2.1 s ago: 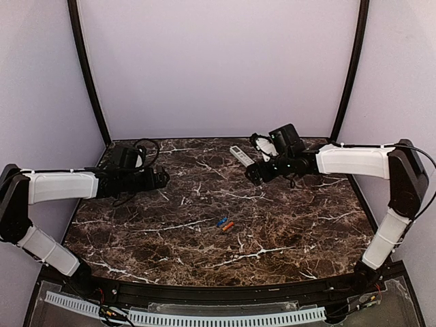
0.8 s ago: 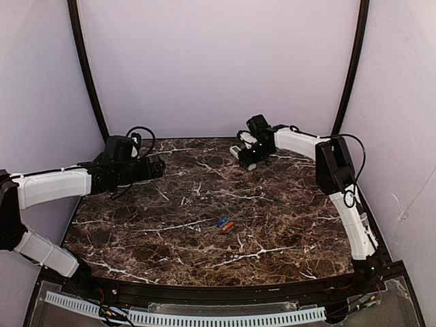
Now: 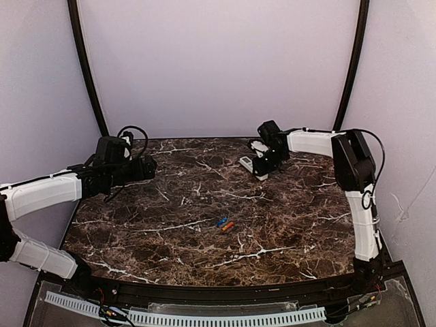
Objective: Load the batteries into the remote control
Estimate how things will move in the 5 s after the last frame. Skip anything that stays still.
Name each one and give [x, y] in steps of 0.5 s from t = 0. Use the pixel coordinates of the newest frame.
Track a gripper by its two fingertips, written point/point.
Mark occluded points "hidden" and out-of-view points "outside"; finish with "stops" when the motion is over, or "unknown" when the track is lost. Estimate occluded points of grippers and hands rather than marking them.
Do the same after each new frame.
white remote control: [253, 168] [259, 207] [259, 219] [259, 227] [258, 227] [256, 224] [252, 208] [245, 172] [239, 140] stops
robot's left gripper: [131, 167]/[156, 164] [135, 168]/[159, 164] [138, 169]/[162, 166] [139, 169]/[162, 165] [138, 170]/[162, 166] [137, 170]/[161, 166] [141, 167]/[164, 164] [166, 157]/[185, 171] [208, 157]/[224, 188] [219, 152]/[235, 183] [227, 144]/[239, 164]
robot's right gripper: [254, 174]/[261, 171] [261, 214]/[269, 210] [261, 232]/[269, 227] [258, 239]/[270, 230] [257, 236]/[268, 228] [256, 231]/[263, 225] [245, 205]/[252, 201] [233, 150]/[235, 149] [238, 142]/[236, 143] [240, 144]/[236, 143] [241, 142]/[235, 140]

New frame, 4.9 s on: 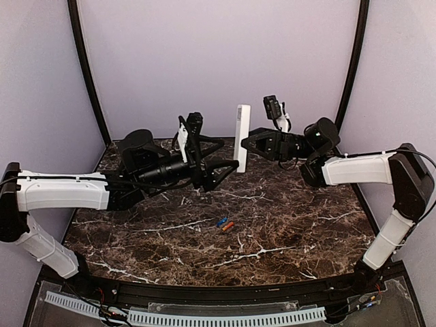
white remote control: [242, 138] [238, 136] [233, 140] [222, 150] [228, 159] [232, 167] [233, 172] [230, 163] stops
white battery cover: [236, 161] [232, 158] [227, 160] [214, 164] [217, 171] [220, 176] [219, 180] [215, 168] [210, 167] stops
robot's left gripper: [224, 142]/[237, 163] [235, 155]/[242, 165] [233, 153]/[237, 158] [211, 163]/[218, 171] [214, 170]/[221, 179] [215, 172]/[220, 183] [189, 157]/[207, 174] [192, 161]/[204, 163] [205, 164]/[212, 163] [208, 163]/[214, 161] [209, 163]/[213, 163]
robot's right gripper: [241, 143]/[236, 141] [237, 143]/[232, 140] [236, 141]/[231, 136] [237, 135]/[243, 133] [233, 158]/[241, 158] [235, 163]/[237, 163] [240, 168]/[241, 169] [239, 159]/[240, 160] stops

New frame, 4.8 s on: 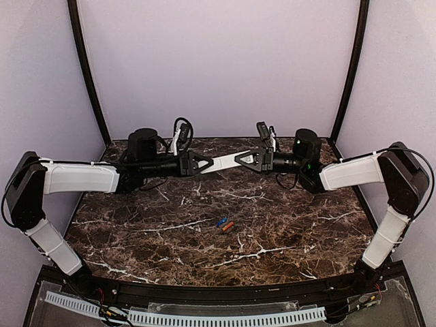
white remote control: [228, 162] [230, 161] [232, 158] [233, 158] [245, 163] [255, 171] [255, 176] [260, 180] [265, 182] [278, 184] [279, 185]
white battery cover: [211, 166] [212, 165] [212, 161] [212, 161] [200, 175] [188, 200] [186, 217] stops
robot's left gripper: [208, 164]/[212, 163] [208, 164]/[213, 163] [207, 167]/[210, 166] [208, 166]/[209, 166] [196, 176]/[196, 176] [185, 211]/[186, 211] [179, 222]/[182, 221] [165, 217]/[178, 214] [185, 200]/[196, 204] [208, 213]/[213, 218] [215, 214]/[220, 219]
robot's right gripper: [235, 159]/[235, 160] [238, 158]/[238, 159] [240, 156]/[240, 157] [241, 155]/[242, 156] [254, 155]/[256, 156] [264, 170]/[266, 171] [264, 172]/[264, 173] [267, 174]/[268, 174] [276, 178]/[276, 178] [287, 180]/[287, 180] [289, 184]/[290, 184]

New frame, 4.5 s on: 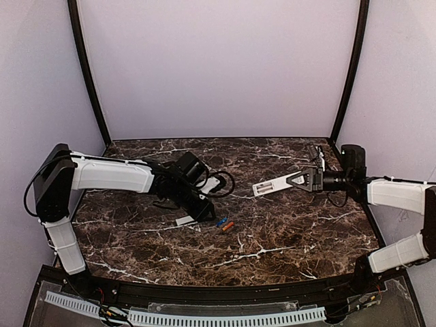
white remote control: [279, 184] [279, 185] [280, 187] [281, 188] [281, 189] [280, 189] [266, 195] [258, 199] [253, 200] [249, 206] [247, 209]
blue battery: [221, 222] [221, 222] [221, 222] [221, 222] [221, 219] [214, 212] [216, 202] [222, 202] [228, 204] [229, 211] [228, 214]
robot's left gripper: [208, 213]/[214, 218] [215, 215]/[220, 219] [217, 218]/[221, 223] [217, 222]/[219, 223] [215, 219]/[218, 222] [207, 215]/[208, 218] [212, 201]/[212, 204] [214, 205]/[214, 208] [223, 203]/[223, 206] [219, 213]/[219, 216] [219, 215]/[219, 218]
robot's right gripper: [287, 180]/[288, 181] [289, 184]/[290, 185] [290, 184]/[291, 185] [290, 184]/[290, 185] [290, 186]/[290, 187] [289, 186]/[289, 187] [276, 191]/[276, 192] [269, 194]/[268, 195] [264, 195]/[264, 196] [252, 205]/[252, 206] [250, 206]/[251, 207]

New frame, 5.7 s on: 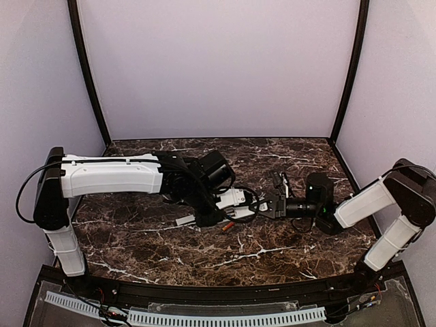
white remote control: [245, 211] [246, 212] [241, 213] [239, 220] [235, 225] [233, 227] [232, 228] [232, 228] stops
blue battery: [227, 217] [228, 218] [224, 221] [221, 231] [218, 238] [216, 241] [215, 242] hidden hidden hidden hidden
robot's left gripper: [220, 216]/[221, 221] [220, 212]/[222, 225] [214, 188]/[218, 210] [206, 212]/[201, 231] [208, 236]/[201, 249] [211, 241]/[206, 250] [210, 241]/[206, 248] [210, 243]/[207, 249] [212, 243]/[209, 248] [213, 245]/[211, 249] [220, 240]/[219, 243]
robot's right gripper: [250, 208]/[250, 208] [250, 208]/[251, 209] [250, 209]/[250, 210] [251, 213]/[250, 214] [243, 218]/[242, 219] [239, 222]/[238, 223] [238, 222]/[237, 223] stops

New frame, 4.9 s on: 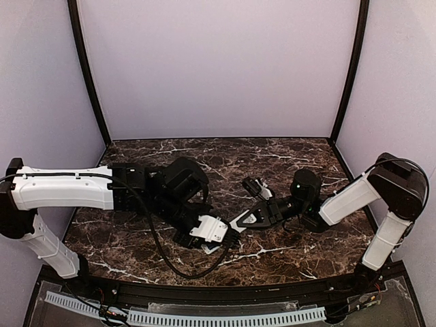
white remote control: [230, 231] [240, 219] [262, 200] [278, 197] [285, 196] [284, 196] [270, 204] [255, 211] [248, 210] stops
blue battery: hidden hidden [248, 206] [265, 202] [272, 201] [271, 202] [257, 211] [241, 219] [233, 217] stops
orange battery: hidden hidden [228, 226] [228, 226] [228, 226] hidden hidden [236, 193] [241, 205] [240, 207] [238, 210]
robot's left gripper: [220, 240]/[219, 243] [225, 219]/[222, 233] [225, 181]/[232, 198] [226, 217]/[232, 227] [226, 221]/[231, 227] [226, 224]/[227, 225] [225, 189]/[227, 191] [236, 194]/[237, 196] [242, 208]/[242, 211] [238, 208]/[239, 211] [235, 209]/[236, 212]
robot's right gripper: [237, 225]/[236, 226] [245, 212]/[244, 213] [275, 192]/[276, 193] [291, 191]/[292, 192] [292, 192]/[294, 193] [292, 193]/[293, 195] [278, 198]/[278, 200] [259, 207]/[260, 209] [254, 205]/[255, 207] stops

